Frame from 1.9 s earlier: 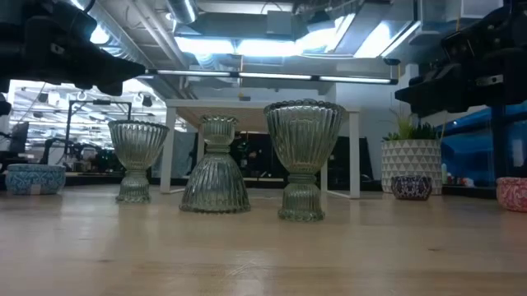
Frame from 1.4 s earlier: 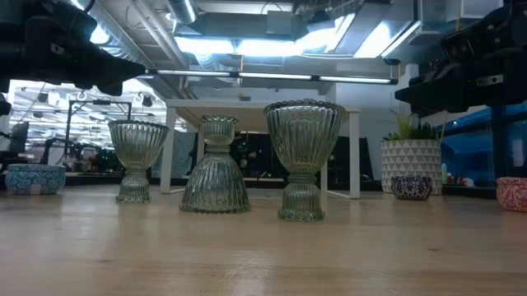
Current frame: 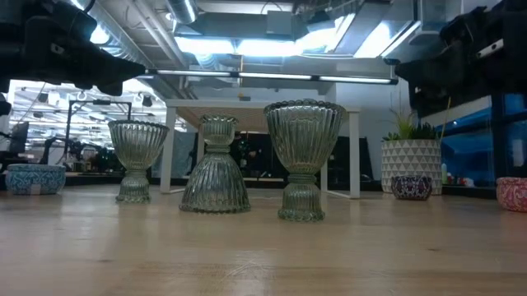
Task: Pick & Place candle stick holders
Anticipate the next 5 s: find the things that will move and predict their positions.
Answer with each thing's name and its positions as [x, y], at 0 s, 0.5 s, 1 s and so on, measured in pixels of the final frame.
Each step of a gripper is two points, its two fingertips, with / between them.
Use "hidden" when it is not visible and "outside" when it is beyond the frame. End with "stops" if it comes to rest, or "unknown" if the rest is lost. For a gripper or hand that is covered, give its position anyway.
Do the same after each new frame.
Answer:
dark patterned candle tin: [411, 187] [411, 187] [411, 187] [411, 187] [411, 187] [411, 186] [412, 184] [417, 188] [415, 184] [399, 148] [378, 102]
robot's right gripper: [394, 66]/[393, 67] [404, 50]/[400, 54] [394, 53]/[381, 78] [401, 105]/[392, 115] [413, 135]/[402, 131] [408, 156]/[405, 157] [409, 179]/[408, 179] [412, 189]/[411, 185] [414, 188]/[414, 186] [391, 142]/[393, 144] [370, 94]/[374, 99]

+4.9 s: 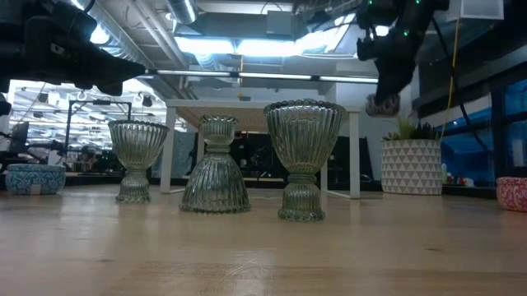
dark patterned candle tin: [383, 105] [358, 90] [323, 98] hidden hidden hidden hidden hidden hidden hidden hidden
robot's right gripper: [374, 100]/[378, 105] [348, 85]/[355, 91] [314, 95]/[321, 100] [303, 109]/[311, 113] [304, 107]/[313, 112] [338, 82]/[346, 92] [375, 69]/[381, 83] [454, 98]/[468, 106] [488, 140]/[496, 144] [524, 173]/outside [524, 175]/outside

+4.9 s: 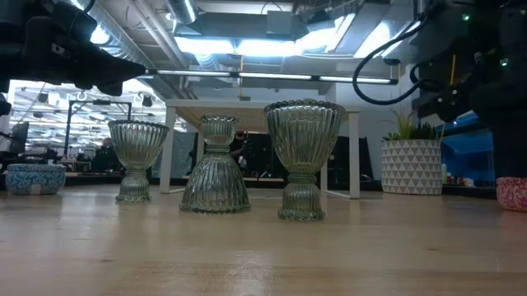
pink patterned candle tin: [522, 194] [522, 194] [522, 194] [520, 194] [518, 194] [512, 191] [482, 169] [427, 118] [372, 66] [330, 44] [321, 76]
robot's right gripper: [525, 175]/outside [522, 180]/outside [524, 194]/outside [516, 194]/outside [525, 192]/outside [512, 191]/outside [475, 162]/[489, 170] [433, 97]/[444, 119] [352, 23]/[361, 54] [319, 29]/[331, 49] [317, 78]/[328, 84]

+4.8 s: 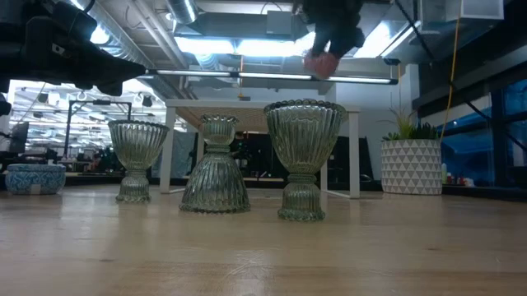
pink patterned candle tin: [321, 64] [321, 95] [320, 99] stops
robot's right gripper: [315, 59]/[326, 69] [315, 90]/[326, 96] [313, 97]/[324, 101] [311, 99]/[323, 104] [312, 97]/[323, 103] [319, 64]/[331, 71] [332, 28]/[338, 40] [327, 29]/[318, 50] outside outside outside

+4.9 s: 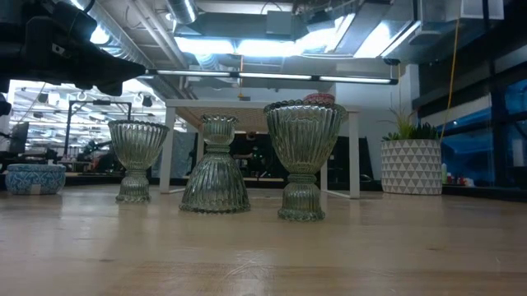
ribbed glass candle holder: [303, 159] [303, 159] [303, 159] [303, 159] [303, 159] [307, 159] [313, 152] [308, 106] [277, 27] [270, 48] [271, 62]
robot's right gripper: outside outside outside/[277, 44] [337, 26]/[301, 73] [344, 109]/[306, 121] [328, 121]/[314, 124] [316, 120]/[314, 121] [310, 52]/[308, 54] outside [272, 27]/[271, 28] [280, 49]/[280, 49]

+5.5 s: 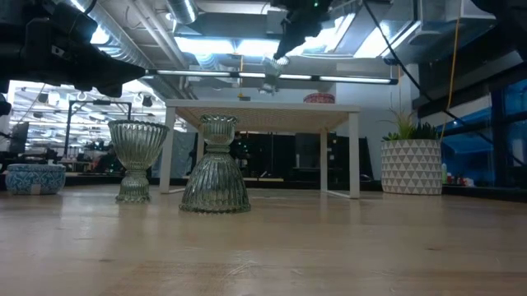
ribbed glass candle holder: [273, 73] [270, 86] [271, 95] [271, 95] [264, 94] stops
robot's right gripper: [275, 58]/[274, 58] [276, 69]/[276, 69] [271, 81]/[271, 81] [271, 81]/[271, 81] [268, 77]/[267, 78] [269, 76]/[268, 78] [269, 49]/[267, 53] [268, 16]/[262, 29] outside outside outside

